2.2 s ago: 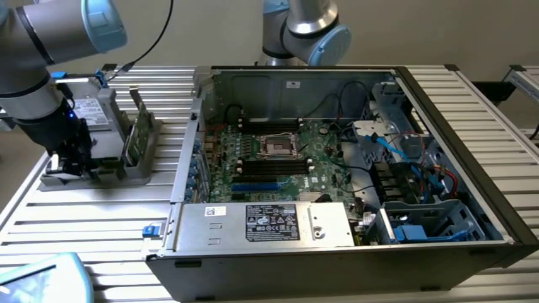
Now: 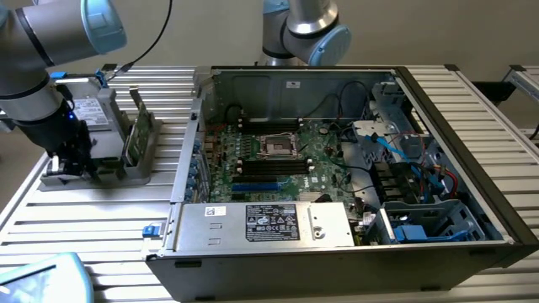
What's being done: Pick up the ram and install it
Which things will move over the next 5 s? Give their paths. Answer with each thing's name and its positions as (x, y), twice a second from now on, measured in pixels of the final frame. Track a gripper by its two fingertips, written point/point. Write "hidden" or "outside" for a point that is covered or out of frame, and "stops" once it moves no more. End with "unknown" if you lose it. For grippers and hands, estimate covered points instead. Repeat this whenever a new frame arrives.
green RAM stick: (82, 176) (82, 176) (82, 176) (82, 176) (82, 176) (81, 175) (80, 175) (78, 173) (77, 172) (76, 170) (74, 167)
gripper: (91, 170)/(88, 179) (89, 173)/(89, 175) (89, 173)/(89, 175) (89, 173)/(89, 175) (89, 172)/(88, 174) (89, 172)/(88, 173) (88, 171)/(88, 173) (87, 170)/(87, 172) (86, 169)/(86, 170) stops

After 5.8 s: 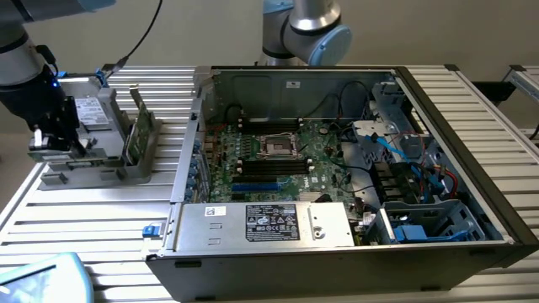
green RAM stick: (68, 156) (68, 147) (70, 138) (73, 129) (77, 121) (81, 112) (87, 106) (95, 102) (104, 97) (112, 93) (121, 91)
gripper: (78, 154)/(78, 155) (79, 145)/(78, 147) (81, 136)/(81, 138) (84, 127)/(83, 128) (89, 118)/(88, 120) (95, 110)/(94, 112) (102, 104)/(102, 106) (110, 100)/(110, 102) (117, 96)/(117, 98) (128, 92)/(127, 93) (137, 89)/(137, 91)

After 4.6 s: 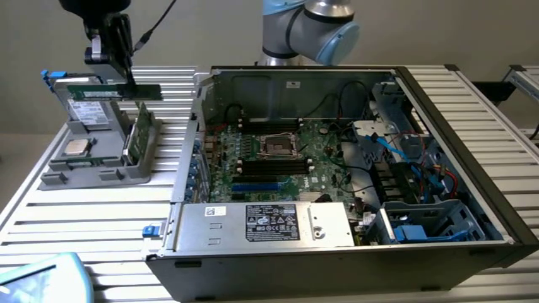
green RAM stick: (115, 93) (123, 90) (132, 88) (143, 85) (153, 82) (165, 80) (180, 79) (196, 79) (211, 79) (219, 79) (228, 79)
gripper: (130, 91)/(130, 92) (139, 89)/(139, 90) (147, 87)/(147, 88) (155, 82)/(154, 84) (165, 79)/(165, 80) (181, 78)/(181, 80) (196, 78)/(196, 80) (211, 78)/(211, 80) (226, 78)/(227, 79) (239, 78)/(239, 79) (245, 78)/(245, 79)

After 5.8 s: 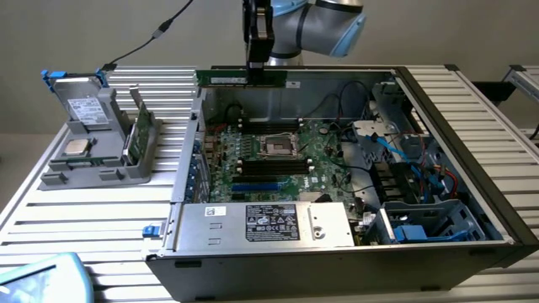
green RAM stick: (242, 79) (252, 78) (255, 77) (261, 77) (269, 77) (279, 78) (288, 81) (289, 86) (289, 91) (286, 95) (282, 99)
gripper: (255, 78)/(255, 79) (264, 77)/(265, 79) (268, 76)/(268, 78) (272, 76)/(273, 77) (282, 76)/(282, 77) (291, 76)/(291, 77) (300, 80)/(300, 82) (301, 85)/(301, 86) (300, 90)/(301, 91) (297, 94)/(298, 95) (292, 98)/(293, 100)

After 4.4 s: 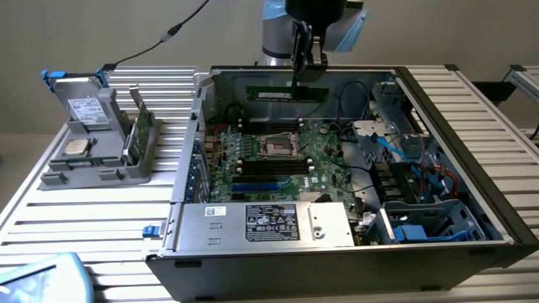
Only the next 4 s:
green RAM stick: (287, 94) (282, 98) (279, 101) (279, 102) (279, 103) (278, 104) (278, 106) (277, 110) (276, 113)
gripper: (298, 93)/(298, 95) (294, 97)/(294, 99) (289, 102)/(289, 103) (288, 104)/(289, 105) (288, 104)/(289, 105) (288, 104)/(289, 105) (288, 104)/(289, 105) (288, 107)/(288, 109) (287, 112)/(288, 113)

